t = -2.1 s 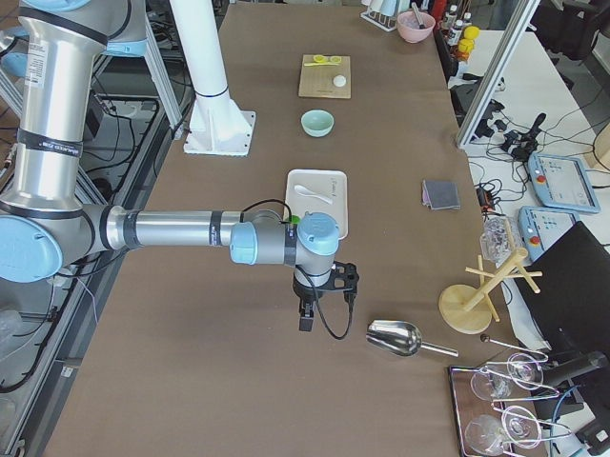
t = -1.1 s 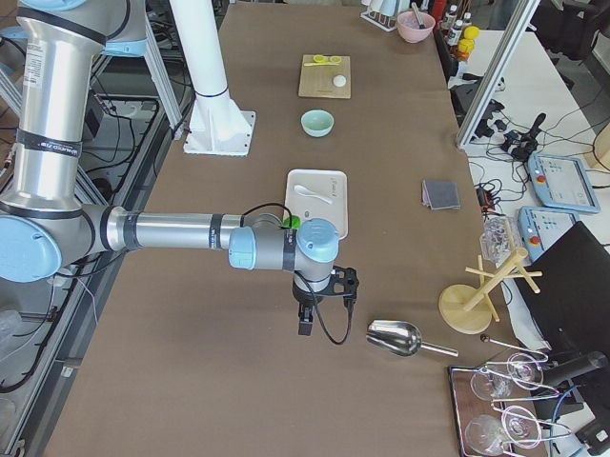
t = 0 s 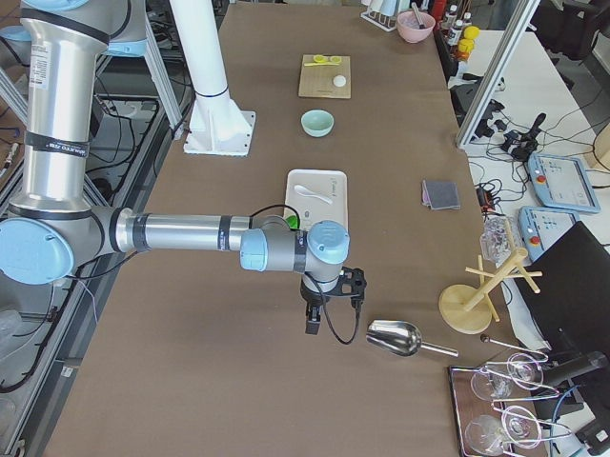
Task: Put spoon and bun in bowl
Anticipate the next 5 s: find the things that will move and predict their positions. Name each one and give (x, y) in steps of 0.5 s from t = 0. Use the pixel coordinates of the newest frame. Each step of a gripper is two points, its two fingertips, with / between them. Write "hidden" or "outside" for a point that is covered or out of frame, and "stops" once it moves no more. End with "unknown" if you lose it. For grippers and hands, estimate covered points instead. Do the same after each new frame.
white ceramic spoon: (312, 193) (312, 193) (312, 193) (312, 193) (312, 193) (312, 193) (312, 193) (312, 192) (312, 186) (313, 176) (316, 151)
robot's left gripper: outside/(317, 1) outside/(317, 1) outside/(319, 2) outside/(320, 2) outside/(320, 2) outside/(320, 2) outside/(321, 2) outside/(321, 2) outside/(322, 2) (326, 6)/(328, 13) (331, 29)/(333, 37)
robot's right gripper: (313, 295)/(310, 327) (313, 290)/(311, 322) (315, 272)/(311, 303) (329, 219)/(324, 243) (326, 183)/(319, 202) (320, 180)/(314, 198) (323, 188)/(316, 205) (320, 194)/(316, 204) (318, 194)/(317, 197) (322, 178)/(321, 181) (323, 155)/(321, 158)

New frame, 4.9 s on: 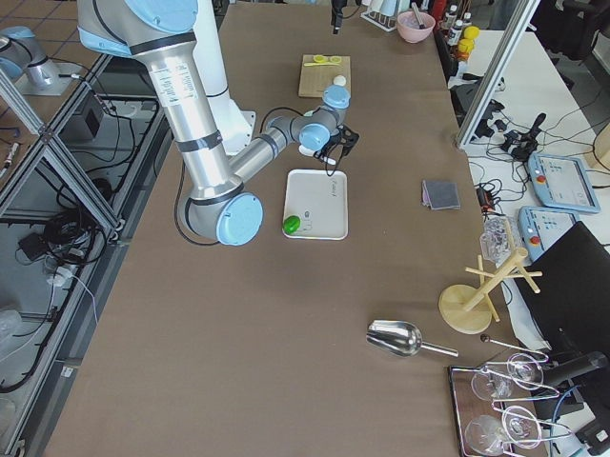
white ceramic spoon: (315, 154) (317, 133) (319, 128) (320, 128) (321, 128) (321, 128) (321, 128) hidden hidden hidden hidden
robot's left gripper: (330, 26)/(332, 34) (332, 44)/(334, 54) (330, 51)/(333, 60) (325, 60)/(328, 70) (327, 70)/(329, 81) (331, 73)/(332, 84) (333, 80)/(333, 85) (334, 80)/(335, 81) (323, 92)/(323, 93) (309, 110)/(309, 111) (308, 109)/(312, 115)
robot's right gripper: (323, 158)/(321, 161) (324, 135)/(321, 137) (329, 124)/(326, 126) (332, 124)/(328, 127) (336, 124)/(325, 132) (339, 123)/(322, 136) (341, 125)/(324, 138) (338, 128)/(322, 143) (340, 136)/(324, 152) (342, 144)/(327, 161) (344, 149)/(329, 166)

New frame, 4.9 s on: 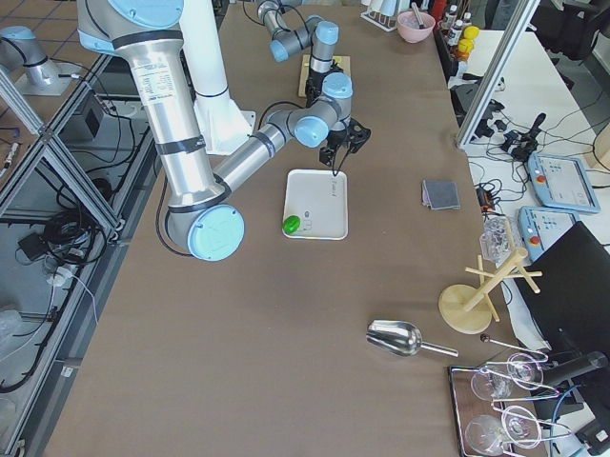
robot's left gripper: (307, 111)/(311, 117) (322, 82)/(326, 93) (347, 47)/(345, 59) (353, 16)/(348, 27) outside/(343, 4) outside outside outside stops
robot's right gripper: (344, 148)/(329, 164) (347, 162)/(334, 180) (354, 186)/(343, 207) (345, 224)/(337, 249) (341, 258)/(334, 287) (343, 264)/(337, 293) (347, 262)/(341, 291) (348, 261)/(341, 290) (348, 261)/(341, 290) (350, 259)/(344, 288) (354, 264)/(346, 294)

